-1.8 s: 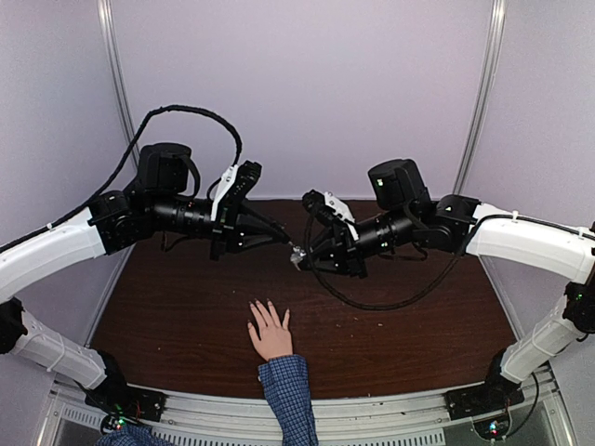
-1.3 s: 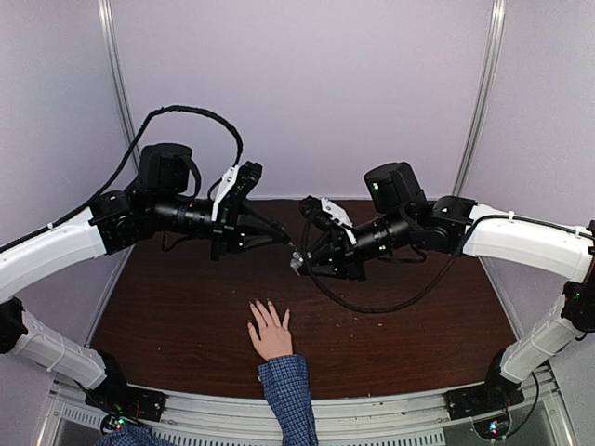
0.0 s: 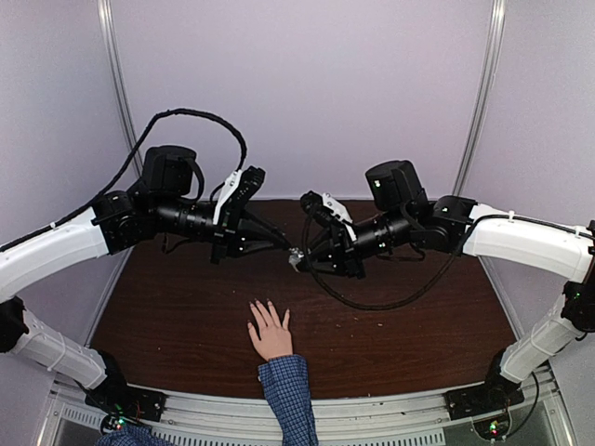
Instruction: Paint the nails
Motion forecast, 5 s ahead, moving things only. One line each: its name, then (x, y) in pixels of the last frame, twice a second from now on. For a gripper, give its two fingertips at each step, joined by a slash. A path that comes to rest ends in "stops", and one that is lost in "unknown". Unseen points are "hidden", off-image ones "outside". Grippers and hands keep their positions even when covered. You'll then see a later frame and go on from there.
small glass nail polish bottle: (297, 258) (297, 258) (297, 259) (296, 265) stops
robot's right gripper: (299, 266)/(299, 260) (299, 266)/(299, 260) (299, 266)/(299, 260) (298, 276)/(298, 269) stops

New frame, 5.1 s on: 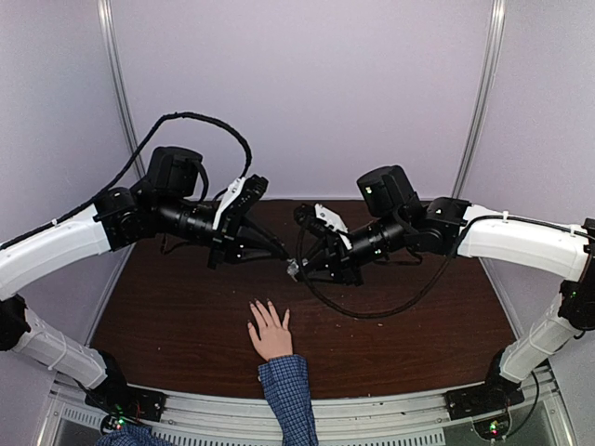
nail polish brush with black cap: (284, 253) (282, 254) (280, 252) (281, 252) (282, 253) (283, 255) (285, 257) (287, 258) (291, 265) (290, 263) (287, 257)
robot's left gripper: (281, 247)/(280, 252) (280, 249)/(279, 255) (277, 245)/(276, 250) (277, 244)/(276, 250) (279, 246)/(278, 251) (280, 248)/(279, 253) (282, 250)/(281, 255) (283, 251)/(283, 257) (290, 260)/(289, 265) (291, 259)/(290, 265) (283, 248)/(282, 254)

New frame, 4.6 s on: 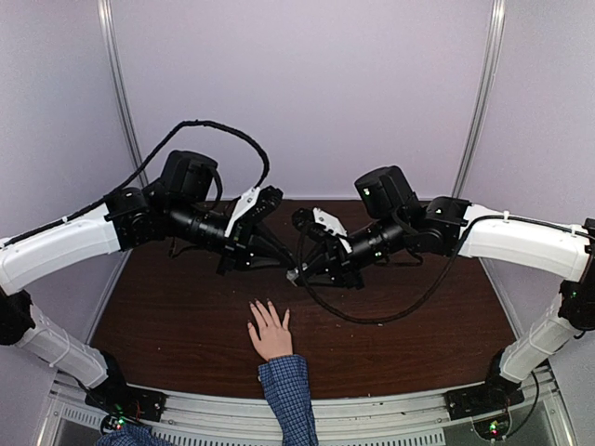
nail polish brush with black cap: (290, 263) (286, 256) (280, 245) (269, 243) (256, 258) (265, 268) (272, 278) (265, 279) (258, 280) (256, 283) (256, 285)
small glass nail polish bottle: (294, 275) (293, 272) (294, 273) (306, 265) (325, 238) (337, 225) (341, 221) stops
robot's left gripper: (290, 257)/(289, 263) (283, 249)/(282, 254) (280, 239)/(279, 244) (260, 238)/(261, 241) (249, 254)/(252, 256) (266, 259)/(268, 261) (274, 273)/(275, 275) (268, 275)/(270, 277) (256, 275)/(258, 277) (255, 278)/(257, 279) (255, 283)/(256, 284)
robot's right gripper: (297, 282)/(296, 276) (296, 280)/(295, 273) (296, 282)/(296, 275) (315, 268)/(316, 262) (328, 241)/(329, 237) (336, 230)/(337, 226) (342, 225)/(344, 222) (343, 225)/(345, 222) (342, 228)/(344, 225) stops

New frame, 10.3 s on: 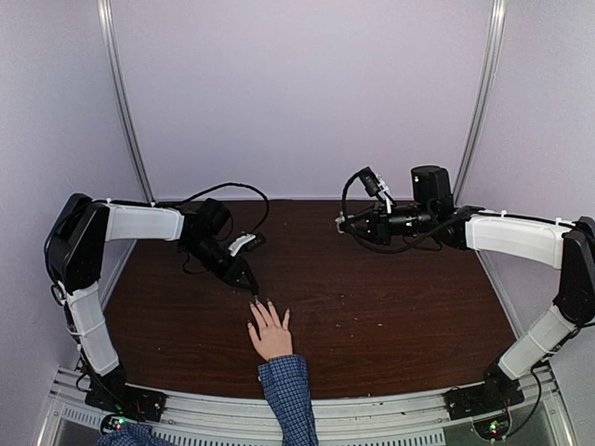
nail polish brush with black cap: (255, 290) (256, 289) (255, 290) (254, 289) (252, 287) (254, 277) (255, 282) (256, 287) stops
robot's left gripper: (255, 288)/(257, 289) (255, 287)/(257, 288) (254, 287)/(256, 288) (253, 286)/(256, 287) (252, 284)/(254, 285) (253, 273)/(255, 275) (256, 281)/(258, 283) (257, 286)/(259, 287) stops

